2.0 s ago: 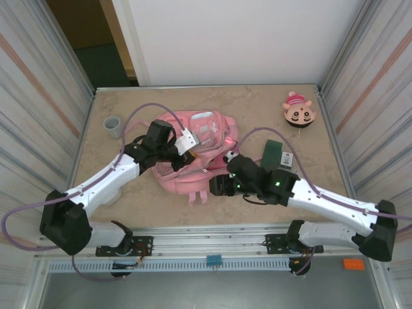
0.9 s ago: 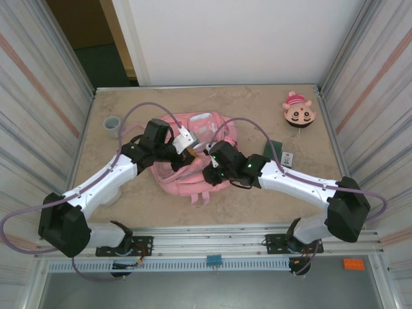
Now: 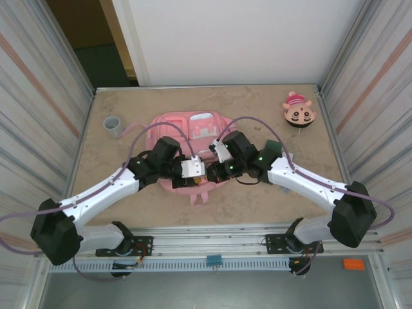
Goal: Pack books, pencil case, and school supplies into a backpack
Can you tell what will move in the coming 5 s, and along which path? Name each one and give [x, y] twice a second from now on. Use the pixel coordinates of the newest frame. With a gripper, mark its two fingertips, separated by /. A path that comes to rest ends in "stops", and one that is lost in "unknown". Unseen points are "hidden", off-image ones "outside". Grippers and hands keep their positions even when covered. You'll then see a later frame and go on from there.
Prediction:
pink backpack: [192, 152] [190, 152] [187, 152] [185, 152] [185, 153] [185, 153] [186, 155] [187, 158] [187, 160] stops
robot's left gripper: [199, 168]/[200, 178] [200, 174]/[200, 175] [195, 173]/[195, 174] [188, 169]/[191, 188] [199, 166]/[201, 175] [193, 173]/[193, 174] [187, 177]/[187, 177] [206, 173]/[209, 191] [185, 169]/[187, 189] [187, 170]/[188, 183] [189, 176]/[189, 177]
robot's right gripper: [205, 174]/[205, 174] [212, 175]/[213, 175] [220, 168]/[220, 168] [211, 175]/[212, 175] [208, 174]/[209, 174] [224, 164]/[224, 164] [227, 157]/[228, 157] [240, 147]/[249, 149] [241, 157]/[250, 155] [233, 159]/[243, 155] [221, 158]/[229, 150]

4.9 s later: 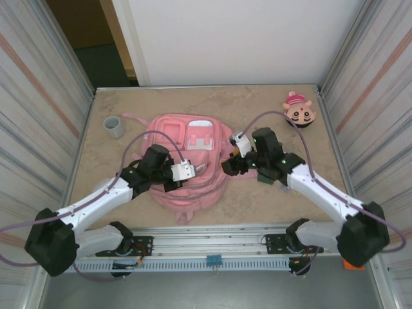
robot's left gripper: [189, 174]/[189, 174] [188, 177]/[188, 177] [184, 172]/[184, 172] [184, 172]/[184, 172] [183, 168]/[183, 169] [183, 166]/[183, 167] [184, 165]/[184, 165] [186, 161]/[187, 161] [188, 160]/[189, 160] [189, 160]/[189, 160] [192, 163]/[193, 164]
robot's right gripper: [221, 161]/[231, 153] [222, 150]/[228, 140] [221, 156]/[224, 145] [221, 156]/[221, 154] [222, 151]/[222, 150] [223, 152]/[223, 152] [220, 161]/[220, 160] [210, 173]/[210, 173] [198, 175]/[200, 175] [213, 161]/[221, 168] [213, 153]/[218, 163]

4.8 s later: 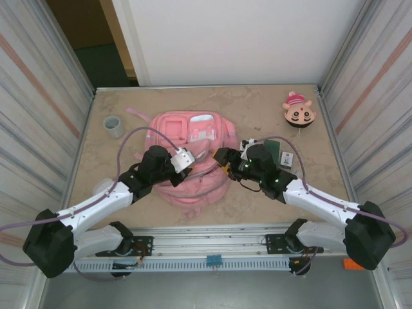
pink backpack: [190, 158] [190, 158] [191, 158] [191, 158] [191, 158] [195, 157] [199, 156] [203, 155] [205, 156] stops
robot's left gripper: [192, 163]/[192, 163] [192, 163]/[193, 164] [189, 158]/[194, 164] [189, 177]/[199, 181] [193, 183]/[203, 185] [199, 183]/[203, 184] [191, 181]/[191, 181] [186, 175]/[187, 175] [187, 174]/[187, 175] [179, 174]/[180, 174] [181, 176]/[181, 176]
robot's right gripper: [214, 153]/[219, 161] [211, 153]/[216, 164] [211, 157]/[211, 157] [212, 158]/[212, 158] [210, 159]/[211, 159] [210, 159]/[211, 159] [217, 153]/[217, 153] [207, 151]/[213, 159] [203, 156]/[204, 157] [212, 144]/[216, 148] [195, 156]/[198, 159]

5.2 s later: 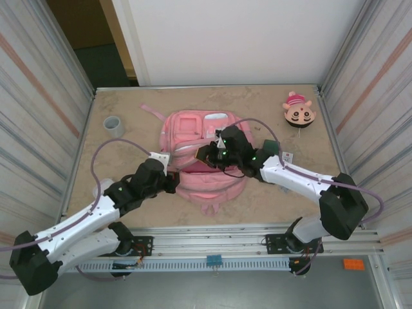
pink backpack: [207, 156] [207, 161] [207, 164] [207, 165] [204, 160] [200, 155] [199, 152] stops
dark green pencil case: [270, 162] [270, 162] [270, 162] [270, 162] [270, 162] [270, 162] [270, 162] [270, 162] [270, 162] [269, 162] [270, 149]
robot's left gripper: [178, 174]/[178, 174] [167, 165]/[167, 165] [163, 163]/[166, 163] [147, 152]/[161, 153] [149, 152]/[163, 155] [152, 156]/[165, 158] [155, 157]/[168, 158] [157, 157]/[169, 159] [157, 157]/[170, 158] [158, 157]/[170, 159] [173, 158]/[186, 169]
robot's right gripper: [196, 153]/[197, 154] [204, 145]/[205, 146] [208, 148]/[209, 149] [204, 143]/[205, 144] [190, 140]/[192, 141] [192, 170]/[205, 176] [246, 143]/[263, 149] [264, 162]/[283, 166] [261, 163]/[280, 165] [261, 166]/[276, 167] [262, 149]/[276, 154]

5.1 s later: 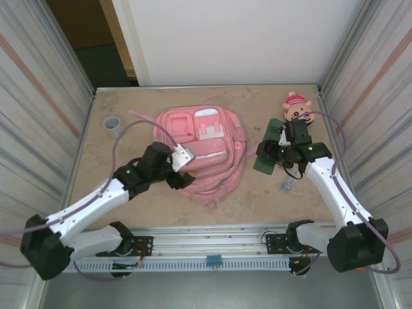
dark green pencil case: [270, 146] [268, 152] [261, 159] [245, 163] [228, 166] [210, 169] [208, 165] [206, 162] [203, 159] [196, 154] [190, 149]
robot's left gripper: [180, 158]/[192, 173] [190, 154]/[198, 169] [195, 147]/[195, 148] [200, 142]/[201, 143] [203, 143]/[204, 143] [202, 142]/[202, 143] [202, 142]/[202, 142] [202, 142]/[202, 143] [200, 141]/[201, 141] stops
robot's right gripper: [261, 149]/[275, 155] [259, 155]/[272, 162] [255, 160]/[267, 168] [224, 178]/[234, 184] [209, 169]/[220, 178] [211, 173]/[223, 182] [210, 180]/[219, 188] [206, 161]/[212, 166] [207, 164]/[214, 168] [196, 154]/[200, 156] [187, 150]/[193, 151]

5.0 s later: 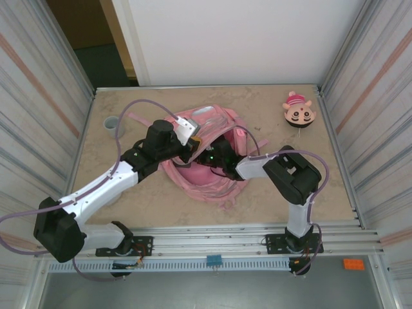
small clear tube with blue end: hidden hidden [290, 180] [290, 180] [290, 180] [285, 179] [258, 171] [234, 163] [212, 155] [203, 154] [202, 153]
robot's left gripper: [199, 138]/[199, 139] [192, 137]/[193, 137] stops
robot's right gripper: [187, 150]/[193, 152] [206, 154]/[215, 158] [284, 158]/[298, 168] [288, 177]/[302, 187] [283, 181]/[293, 187] [287, 177]/[295, 182] [259, 168]/[267, 171] [220, 173]/[227, 174] [207, 154]/[213, 157] [198, 152]/[206, 157] [205, 149]/[215, 155]

